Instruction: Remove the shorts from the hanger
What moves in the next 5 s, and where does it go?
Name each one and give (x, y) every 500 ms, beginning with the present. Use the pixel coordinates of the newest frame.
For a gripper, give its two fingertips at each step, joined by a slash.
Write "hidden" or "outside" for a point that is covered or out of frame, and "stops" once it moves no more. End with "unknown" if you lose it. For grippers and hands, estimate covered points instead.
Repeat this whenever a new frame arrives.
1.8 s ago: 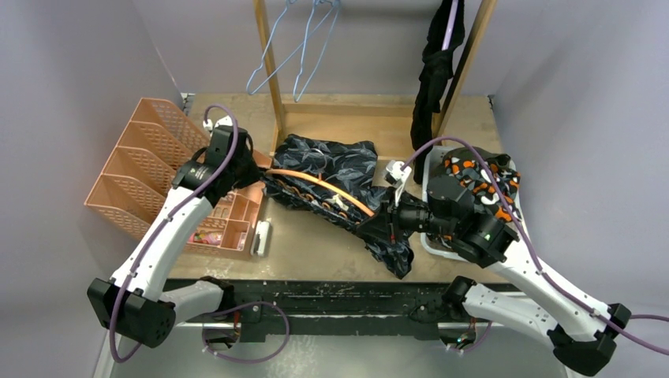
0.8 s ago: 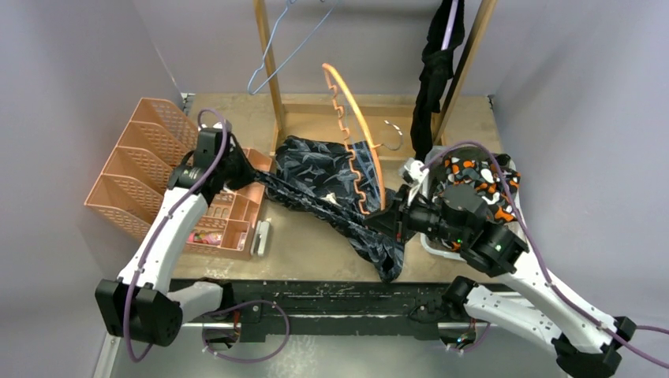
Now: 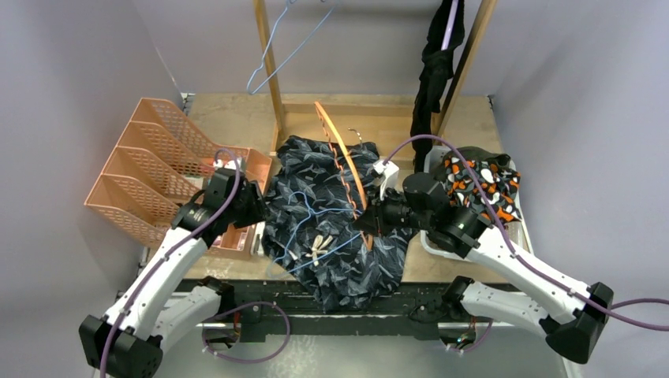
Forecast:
orange hanger: (346, 173) (348, 175) (350, 166) (352, 156) (353, 146) (351, 145) (353, 127) (362, 82) (355, 48) (348, 32) (346, 30)
robot's left gripper: (257, 217)/(270, 213) (261, 200)/(275, 195) (286, 194)/(298, 191) (321, 203)/(335, 203) (322, 193)/(337, 195) (323, 187)/(339, 189) (304, 178)/(321, 178) (296, 178)/(314, 177) (292, 181)/(310, 179) stops
robot's right gripper: (353, 223)/(355, 222) (350, 221)/(351, 220) (342, 193)/(344, 193) (331, 157)/(333, 157) (330, 161)/(331, 161) (326, 163)/(328, 164) (332, 151)/(333, 151) (337, 92)/(339, 93) (317, 62)/(318, 62) (318, 40)/(319, 41) (315, 48)/(316, 49)

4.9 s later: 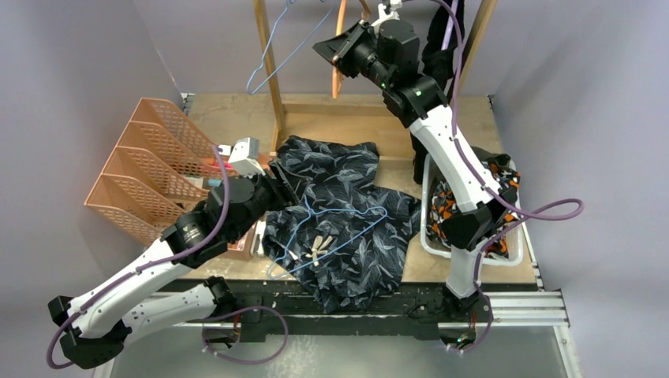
orange hanger: (347, 29) (338, 33) (332, 37) stops
blue wire hanger: (320, 232) (320, 232) (320, 232) (320, 232) (320, 231) (319, 228) (321, 221) (323, 214) (330, 212) (347, 202) (356, 196)
robot's left gripper: (290, 181)/(307, 178) (288, 180)/(306, 177) (285, 185)/(304, 182) (279, 210)/(298, 206) (281, 217)/(300, 213) (276, 217)/(294, 212) (275, 216)/(294, 211) (275, 216)/(294, 211) (273, 206)/(292, 200) (281, 204)/(300, 197) (316, 191)/(327, 175)
robot's right gripper: (316, 46)/(317, 47) (314, 55)/(321, 61) (339, 100)/(355, 104) (347, 205)/(362, 200) (337, 213)/(351, 204) (337, 216)/(347, 208) (345, 209)/(346, 208) (347, 208)/(347, 208) (352, 208)/(352, 208) (369, 203)/(369, 203) (376, 199)/(376, 199)

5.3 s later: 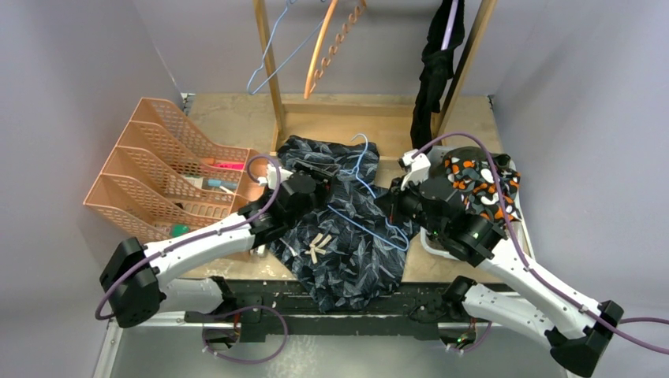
blue wire hanger: (358, 196) (356, 200) (352, 207) (341, 205) (333, 199) (333, 198) (333, 196) (365, 167) (383, 103) (383, 57) (382, 25)
robot's left gripper: (333, 185)/(338, 166) (350, 185)/(350, 176) (352, 178)/(352, 177) (337, 174)/(337, 173) (326, 172)/(326, 170) (324, 170)/(324, 169) (323, 174)/(322, 166) (314, 184)/(316, 163) (278, 177)/(283, 155) (252, 185)/(259, 163) (249, 187)/(257, 165)
robot's right gripper: (375, 199)/(375, 199) (374, 203)/(374, 203) (370, 212)/(370, 212) (355, 229)/(370, 219) (357, 251)/(369, 242) (359, 251)/(364, 248) (363, 245)/(363, 245) (384, 223)/(384, 223) (394, 171)/(394, 171) (400, 118)/(400, 118) (397, 94)/(397, 94)

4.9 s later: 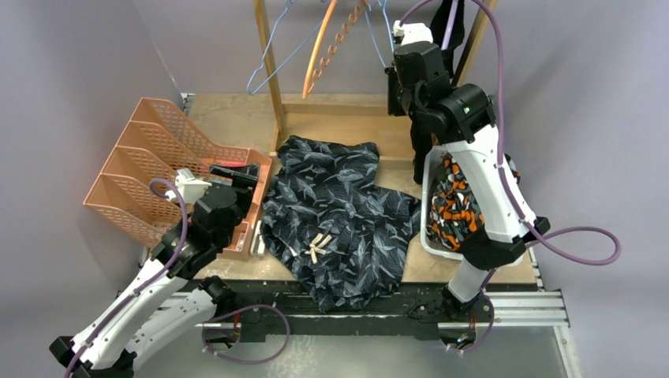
dark leaf-print shorts: (337, 223) (337, 223) (337, 223) (337, 223) (337, 223) (337, 223) (333, 218) (321, 202) stops
blue wire hanger: (382, 25) (384, 23) (382, 33) (392, 44) (384, 45) (392, 44) (384, 45) (392, 44) (391, 44) (390, 44) (385, 45)
wooden clothespins: (319, 246) (319, 246) (319, 246) (319, 246) (319, 246) (319, 246) (319, 245) (303, 245) hidden hidden hidden
robot's left gripper: (249, 187)/(257, 165) (249, 188)/(257, 165) (249, 189)/(258, 166) (254, 199)/(266, 177) (257, 210)/(275, 190) (249, 212)/(267, 192) (248, 211)/(268, 192) (240, 213)/(259, 192) (215, 216)/(231, 193) (203, 219)/(217, 195) (203, 220)/(217, 195)
robot's right gripper: (397, 95)/(397, 95) (397, 94)/(397, 94) (378, 115)/(391, 113) (385, 148)/(408, 142) (368, 208)/(389, 206) (348, 259)/(370, 257) (358, 234)/(358, 234) (301, 184)/(302, 184) (275, 205)/(302, 199) (266, 224)/(293, 214) (279, 233)/(296, 225)

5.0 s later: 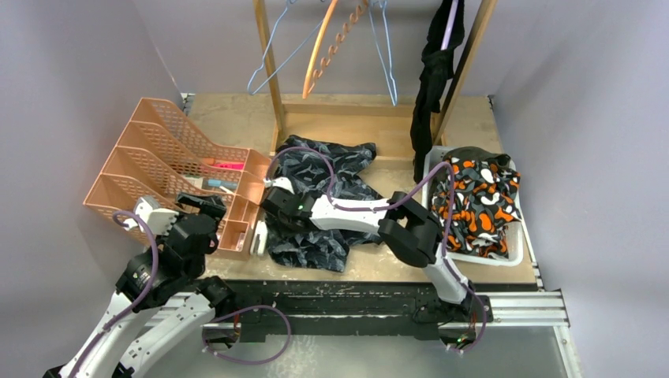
dark leaf-print shorts: (321, 204) (331, 206) (343, 207) (374, 207) (414, 200) (442, 174) (459, 178) (458, 192) (458, 191) (458, 190) (464, 191)
robot's left gripper: (203, 220)/(217, 195) (204, 219)/(219, 195) (214, 215)/(229, 192) (221, 213)/(237, 191) (228, 211)/(245, 189) (231, 210)/(248, 189) (236, 210)/(253, 188) stops
robot's right gripper: (281, 233)/(296, 226) (306, 216)/(307, 216) (333, 215)/(333, 215) (377, 193)/(377, 193) (431, 150)/(431, 150) (502, 103)/(502, 103) (514, 123)/(514, 123) (476, 183)/(476, 183) (461, 186)/(464, 190) (460, 139)/(488, 153) (420, 170)/(449, 177)

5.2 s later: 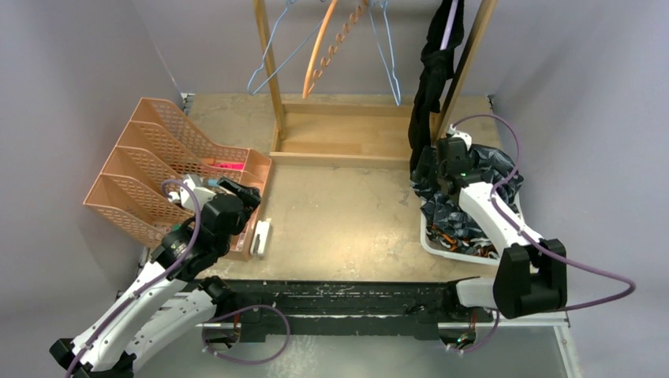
robot's left gripper: (239, 211)/(256, 189) (239, 211)/(256, 190) (239, 211)/(256, 190) (242, 212)/(259, 191) (242, 212)/(259, 191) (242, 212)/(259, 191) (241, 212)/(258, 191) (241, 212)/(258, 191) (242, 211)/(259, 191) (244, 211)/(264, 189) (249, 213)/(274, 194)
robot's right gripper: (421, 176)/(449, 183) (441, 168)/(446, 170) (442, 173)/(458, 181) (419, 166)/(443, 173) (427, 171)/(438, 174) (446, 168)/(446, 168) (476, 177)/(476, 177) (460, 184)/(462, 185) (467, 127)/(487, 138) (448, 115)/(472, 121) (455, 64)/(482, 70)

